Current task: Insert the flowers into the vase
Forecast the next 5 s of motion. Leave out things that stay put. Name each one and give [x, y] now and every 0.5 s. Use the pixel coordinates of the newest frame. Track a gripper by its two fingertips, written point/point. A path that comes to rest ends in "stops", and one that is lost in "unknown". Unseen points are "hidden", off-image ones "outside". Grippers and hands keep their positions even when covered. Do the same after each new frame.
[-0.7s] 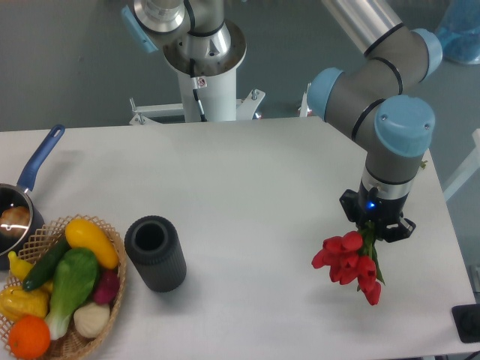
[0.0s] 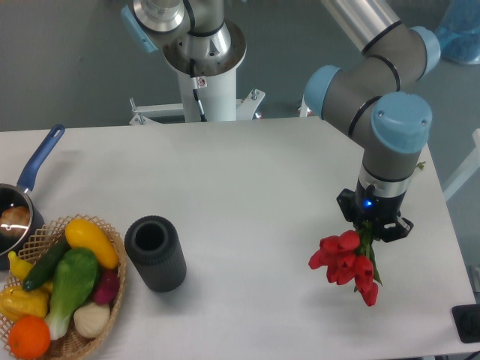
red tulip bouquet: [353, 257] [318, 257] [282, 257] [239, 208] [175, 173] [155, 173] [149, 181] [139, 204] [135, 195] [130, 186] [120, 194]
dark ribbed cylindrical vase: [155, 254] [155, 254] [155, 254] [155, 254] [155, 254] [155, 254] [155, 254] [159, 256] [153, 261] [147, 269] [147, 271]
gripper: [367, 238]/[367, 238] [342, 247]/[342, 247] [294, 258]/[294, 258] [249, 230]/[249, 230] [174, 197]/[174, 197] [147, 185]/[146, 183] [148, 200]/[146, 198] [143, 210]/[141, 206] [140, 206]/[138, 202] [131, 198]/[128, 194] [129, 204]/[127, 200]

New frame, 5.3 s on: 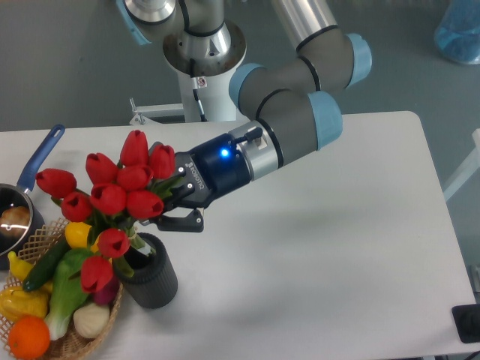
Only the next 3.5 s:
red tulip bouquet: [113, 206] [114, 223] [115, 239] [118, 254] [130, 261] [129, 263] [122, 259] [121, 256]
gripper: [115, 221]/[113, 216] [105, 228]/[104, 223] [110, 244]/[108, 238] [122, 259]/[117, 247] [151, 276]/[126, 227] [178, 263]/[148, 219] [207, 234]/[171, 195] [313, 216]/[266, 193]

